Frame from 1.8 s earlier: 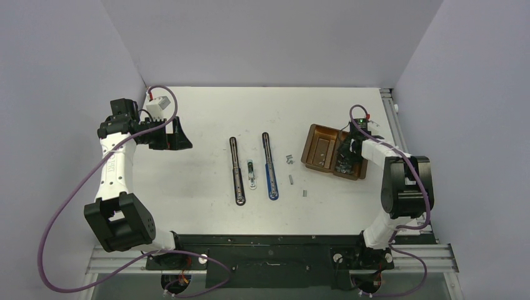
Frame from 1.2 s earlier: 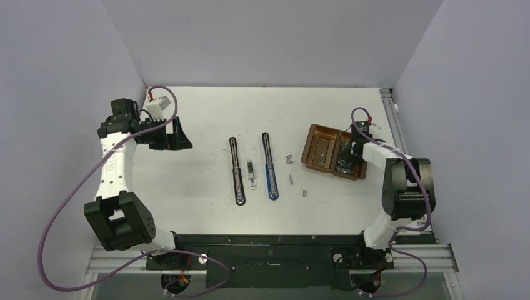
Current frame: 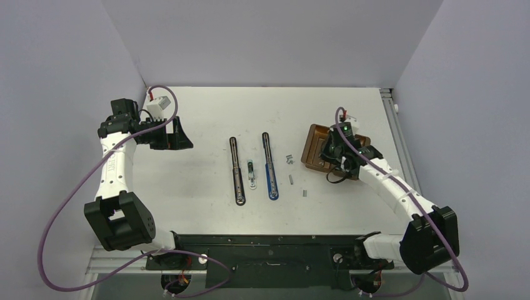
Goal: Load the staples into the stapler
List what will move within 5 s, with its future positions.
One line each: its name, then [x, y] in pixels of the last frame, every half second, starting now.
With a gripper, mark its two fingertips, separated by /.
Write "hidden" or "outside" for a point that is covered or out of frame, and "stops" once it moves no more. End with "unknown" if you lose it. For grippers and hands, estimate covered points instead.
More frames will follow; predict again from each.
robot's right gripper: [320, 154]/[321, 154] [289, 183]/[290, 183] [290, 191]/[293, 191] [299, 170]/[305, 171] [337, 146]/[345, 151] [344, 151]/[352, 156] [348, 145]/[355, 150] [351, 147]/[355, 150] [351, 150]/[353, 152] [350, 151]/[350, 152] [350, 144]/[352, 146]

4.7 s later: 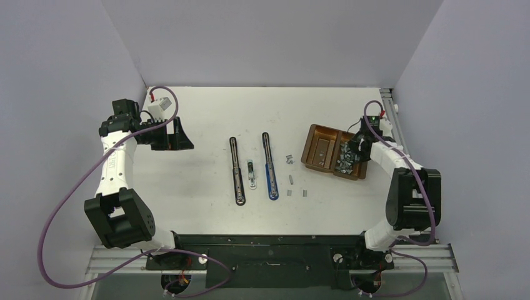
robot's right gripper: [350, 147]/[351, 147] [347, 146]/[351, 150] [345, 141]/[350, 146] [345, 143]/[350, 148] [345, 143]/[350, 148] [348, 150]/[351, 153] [345, 153]/[350, 157] [348, 154]/[350, 156] [349, 147]/[350, 147] [346, 154]/[352, 160] [345, 158]/[353, 165]

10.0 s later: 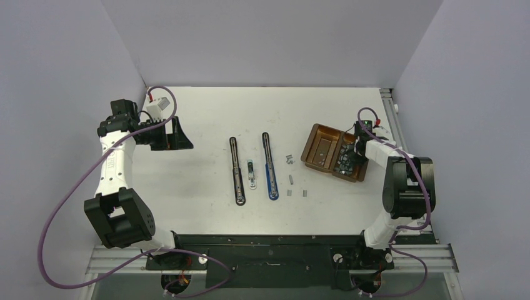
robot's right gripper: [351, 158]/[354, 160] [350, 157]/[353, 159] [343, 149]/[345, 150] [302, 188]/[305, 189] [296, 205]/[299, 205] [292, 206]/[299, 205] [300, 204]/[307, 204] [299, 192]/[308, 191] [287, 180]/[294, 179] stops

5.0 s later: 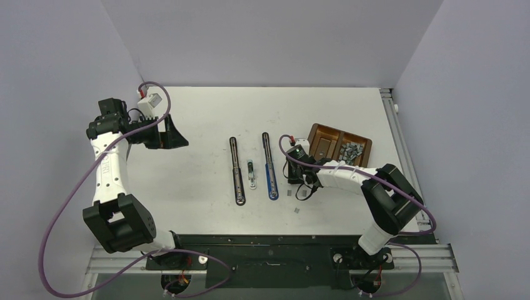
long staple strip: hidden hidden [269, 173] [260, 184] [256, 190] [255, 190] [254, 191] hidden hidden hidden hidden
robot's left gripper: [173, 143]/[188, 142] [176, 138]/[190, 142] [221, 144]/[223, 172] [253, 165]/[244, 189] [258, 177]/[251, 190] [257, 182]/[254, 188] [255, 187]/[254, 188] [258, 198]/[257, 199] [255, 208]/[254, 209] [263, 206]/[253, 208] [262, 180]/[243, 192]
robot's right gripper: [289, 178]/[290, 178] [288, 170]/[288, 170] [267, 166]/[268, 166] [257, 186]/[257, 186] [257, 189]/[257, 189] [255, 188]/[255, 188] [257, 188]/[258, 191] [279, 172]/[289, 174] [291, 168]/[306, 171] [293, 171]/[309, 176] [288, 188]/[301, 188]

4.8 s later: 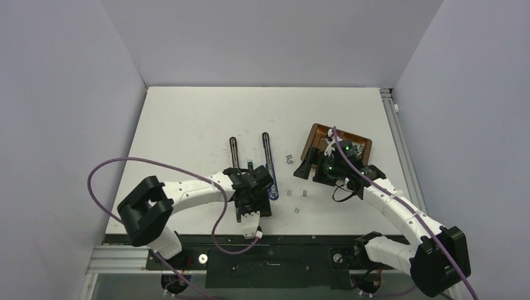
short staple strip: [289, 193] hidden hidden hidden hidden hidden hidden [269, 160] stops
robot's left gripper: [264, 200]/[250, 204] [254, 164]/[239, 181] [248, 154]/[241, 177] [245, 148]/[242, 173] [242, 150]/[240, 174] [248, 151]/[246, 175] [257, 151]/[255, 168] [267, 150]/[264, 162] [270, 149]/[269, 158] [271, 151]/[271, 156] [271, 155]/[270, 156]
robot's right gripper: [295, 175]/[310, 179] [286, 193]/[298, 193] [284, 196]/[295, 195] [284, 195]/[290, 195] [287, 194]/[288, 193] [287, 172]/[288, 172] [277, 165]/[277, 166] [273, 163]/[273, 164] stops

